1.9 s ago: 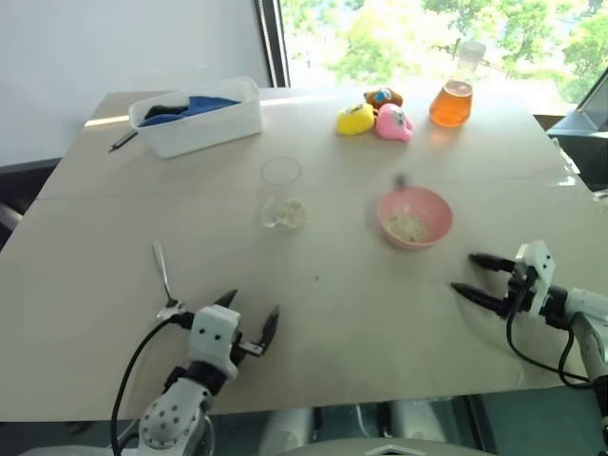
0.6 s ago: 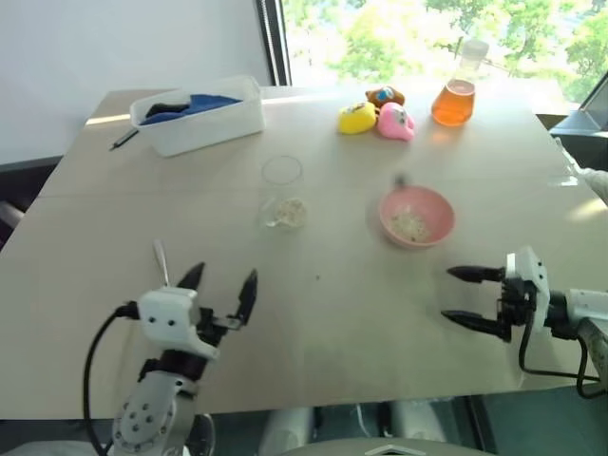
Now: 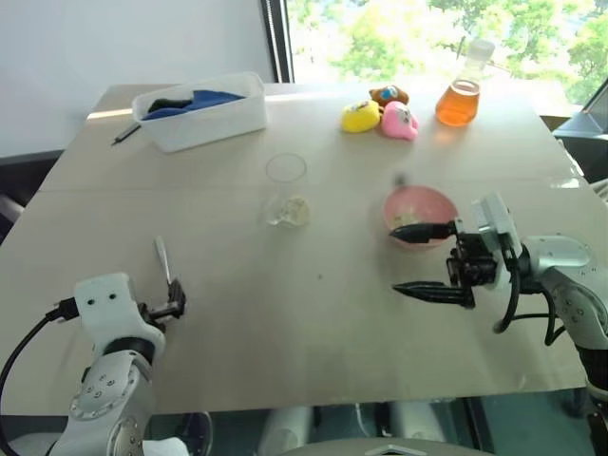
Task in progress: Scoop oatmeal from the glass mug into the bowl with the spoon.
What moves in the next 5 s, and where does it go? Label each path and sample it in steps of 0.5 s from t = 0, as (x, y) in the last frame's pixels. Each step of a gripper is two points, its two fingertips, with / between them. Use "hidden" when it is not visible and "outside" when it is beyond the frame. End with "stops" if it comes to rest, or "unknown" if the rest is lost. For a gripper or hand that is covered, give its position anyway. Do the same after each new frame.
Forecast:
metal spoon: (166, 282) (166, 282) (180, 279) (193, 275) (273, 283) (311, 285) (309, 284) (306, 283) (317, 271) (327, 256) (331, 250)
left gripper: (122, 282)/(177, 279) (141, 283)/(191, 278) (165, 284)/(195, 282) (189, 286)/(199, 285) (267, 290)/(272, 292) (304, 289)/(309, 293) (303, 287)/(307, 291) (301, 286)/(306, 289) (260, 250)/(278, 261) (232, 211)/(258, 224) (236, 208)/(260, 221)
right gripper: (389, 234)/(391, 287) (385, 231)/(388, 284) (382, 228)/(382, 275) (380, 226)/(376, 267) (335, 245)/(332, 261) (311, 246)/(308, 249) (311, 241)/(309, 244) (311, 237)/(309, 239) (328, 223)/(326, 225) (340, 209)/(339, 211) (345, 205)/(344, 207)

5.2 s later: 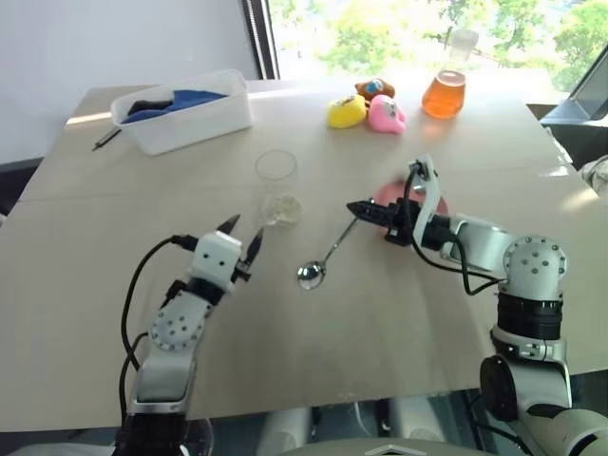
metal spoon: (333, 249) (333, 248) (333, 247) (334, 246) (336, 234) (337, 176) (329, 142) (329, 148) (327, 152) (320, 166) (328, 167)
glass mug: (279, 188) (278, 188) (274, 189) (270, 192) (269, 194) (282, 194) (296, 192) (301, 191) (303, 193) (303, 193) (311, 195)
spoonful of oatmeal: (287, 209) (286, 209) (283, 211) (279, 213) (278, 216) (287, 217) (294, 214) (296, 211) (297, 210) (300, 215) (307, 212)
left gripper: (239, 214)/(263, 227) (239, 202)/(263, 212) (235, 186)/(258, 195) (234, 181)/(250, 189) (237, 177)/(247, 184) (252, 174)/(260, 182) (269, 170)/(277, 175) (273, 172)/(280, 177) (270, 170)/(277, 175) (269, 174)/(276, 179) (279, 175)/(286, 180)
right gripper: (348, 204)/(346, 206) (348, 203)/(346, 205) (349, 202)/(347, 204) (350, 203)/(348, 205) (353, 189)/(351, 191) (358, 124)/(356, 126) (342, 87)/(340, 89) (333, 101)/(331, 102) (326, 108)/(324, 109) (318, 124)/(316, 126) (329, 125)/(327, 127)

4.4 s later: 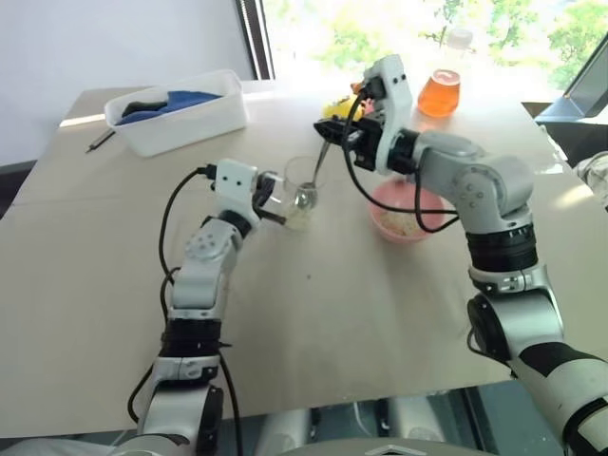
metal spoon: (318, 165) (326, 166) (334, 168) (344, 163) (350, 155) (350, 154) (349, 159) (357, 159) (377, 155) (383, 152) (386, 150)
glass mug: (301, 193) (309, 195) (317, 197) (323, 198) (325, 198) (324, 198) (324, 198) (329, 198) (340, 198) stops
spoonful of oatmeal: (298, 216) (305, 212) (313, 209) (321, 203) (327, 197) (327, 199) (327, 201) (331, 196) (344, 184) (348, 176) (350, 171)
left gripper: (267, 174)/(274, 179) (277, 175)/(284, 180) (287, 176)/(294, 181) (293, 175)/(301, 180) (295, 173)/(303, 179) (295, 173)/(303, 179) (295, 173)/(303, 179) (302, 173)/(309, 178) (312, 174)/(320, 178) stops
right gripper: (315, 123)/(313, 125) (327, 125)/(325, 127) (338, 127)/(336, 129) (349, 121)/(347, 123) (353, 114)/(351, 116) (349, 116)/(347, 118) (348, 119)/(346, 121) (371, 112)/(369, 114) (403, 111)/(401, 114) (416, 111)/(415, 114) (423, 113)/(421, 117)

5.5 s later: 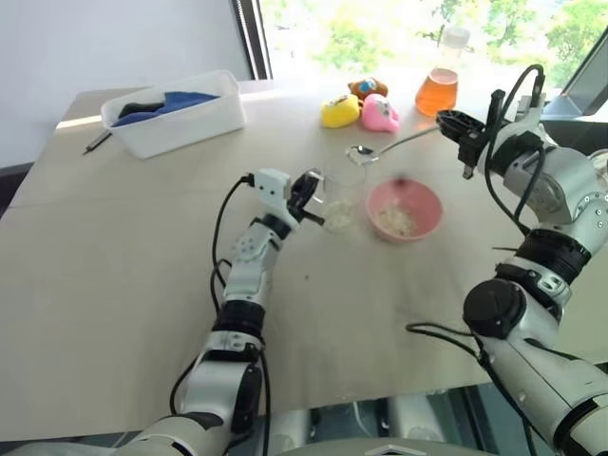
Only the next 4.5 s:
metal spoon: (396, 144) (407, 142) (434, 161) (436, 168) (431, 160) (398, 132) (347, 165) (328, 201) stops
glass mug: (341, 195) (342, 195) (323, 196) (315, 200) (314, 201) (316, 202) (321, 203) stops
spoonful of oatmeal: (360, 158) (369, 159) (396, 182) (406, 200) (401, 217) stops
left gripper: (311, 171)/(318, 176) (313, 170)/(320, 175) (294, 173)/(302, 178) (285, 178)/(293, 183) (285, 179)/(292, 184) (286, 180)/(294, 185) (289, 183)/(297, 188) (287, 184)/(296, 190) (281, 183)/(298, 195) (266, 211)/(288, 222)
right gripper: (439, 113)/(437, 117) (452, 106)/(450, 110) (474, 124)/(472, 127) (456, 123)/(454, 126) (429, 120)/(426, 124) (418, 73)/(416, 76) (355, 108)/(351, 110) (338, 107)/(329, 111) (350, 91)/(341, 97) (433, 145)/(411, 151)

